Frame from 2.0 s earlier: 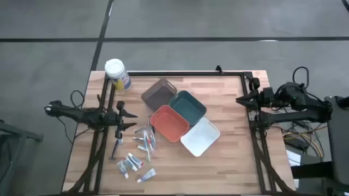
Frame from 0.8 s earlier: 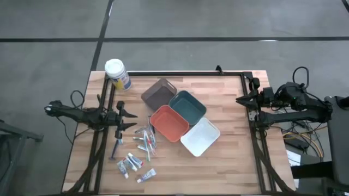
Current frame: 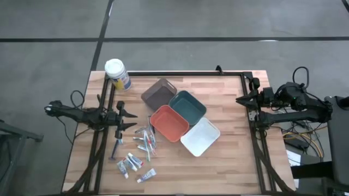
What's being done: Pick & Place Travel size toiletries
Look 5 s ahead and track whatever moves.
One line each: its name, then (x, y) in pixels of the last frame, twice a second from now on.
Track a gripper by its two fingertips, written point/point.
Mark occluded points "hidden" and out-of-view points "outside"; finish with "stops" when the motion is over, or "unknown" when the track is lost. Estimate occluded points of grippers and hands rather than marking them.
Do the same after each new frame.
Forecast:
left gripper: (138, 117)/(137, 124) (138, 117)/(137, 124) (138, 117)/(137, 124) (138, 117)/(137, 124) (138, 116)/(137, 122) (137, 115)/(137, 120) (138, 113)/(137, 119) (139, 116)/(139, 123) (143, 125)/(142, 132) (146, 131)/(143, 137) (148, 136)/(144, 142)

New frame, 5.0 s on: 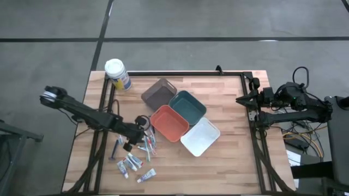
wrapped green toothbrush: (147, 145) (146, 145) (148, 145) (151, 144) (154, 144) (156, 139) (159, 118) (155, 98) (156, 94) (156, 95) (156, 96)
left gripper: (148, 136)/(145, 142) (147, 138)/(142, 143) (145, 138)/(143, 140) (146, 138)/(144, 139) (149, 138)/(147, 140) (151, 134)/(150, 136) (152, 116)/(152, 117) (150, 100)/(150, 101) (152, 95)/(152, 97) (151, 95)/(152, 98) (151, 95)/(152, 100)

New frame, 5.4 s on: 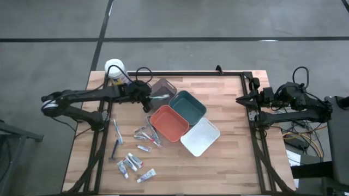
left gripper: (151, 94)/(152, 101) (147, 100)/(148, 107) (146, 120)/(145, 128) (147, 124)/(144, 131) (148, 123)/(145, 130) (147, 122)/(144, 130) (148, 123)/(145, 130) (148, 123)/(145, 130) (149, 124)/(145, 131) (150, 125)/(146, 132) (151, 127)/(147, 132)

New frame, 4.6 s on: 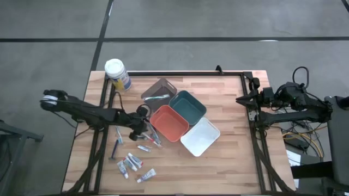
wrapped blue toothbrush: (152, 130) (151, 131) (148, 132) (147, 133) (147, 132) (149, 130) (154, 124) (155, 109) (152, 84) (156, 90) (160, 95)
left gripper: (151, 126)/(146, 132) (151, 128)/(147, 132) (148, 130)/(146, 132) (147, 132)/(146, 133) (148, 131)/(146, 133) (150, 129)/(149, 131) (153, 123)/(153, 125) (154, 109)/(155, 111) (150, 85)/(151, 87) (150, 90)/(151, 93) (150, 94)/(151, 99)

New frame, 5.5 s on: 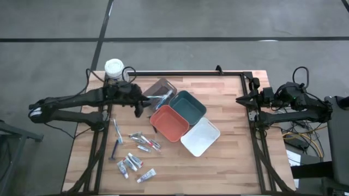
wrapped pink toothbrush: (149, 143) (149, 143) (149, 143) (149, 143) (151, 144) (149, 145) (150, 145) (151, 144) (153, 142) (155, 133) (158, 119)
mini toothpaste tube: (139, 140) (139, 140) (139, 140) hidden hidden hidden hidden hidden hidden (133, 144) (133, 144)
left gripper: (151, 99)/(151, 105) (150, 121)/(148, 128) (152, 134)/(149, 141) (151, 137)/(147, 145) (149, 139)/(146, 145) (147, 142)/(145, 144) (146, 142)/(145, 144) (145, 143)/(145, 145) (145, 141)/(145, 143) (148, 133)/(148, 135) (152, 122)/(152, 124)

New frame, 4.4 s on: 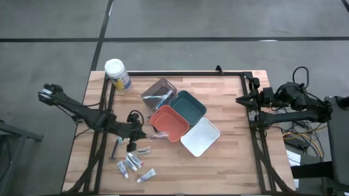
wrapped pink toothbrush: (154, 136) (158, 120) (159, 114) (159, 107) (158, 99) (155, 92) (155, 92) (157, 96) stops
left gripper: (147, 136)/(147, 138) (152, 123)/(152, 125) (152, 119)/(152, 120) (152, 114)/(152, 116) (150, 107)/(150, 109) (148, 99)/(148, 101) (148, 95)/(149, 98) (150, 94)/(152, 100) (149, 99)/(151, 105) (147, 108)/(147, 114) (145, 116)/(144, 123)

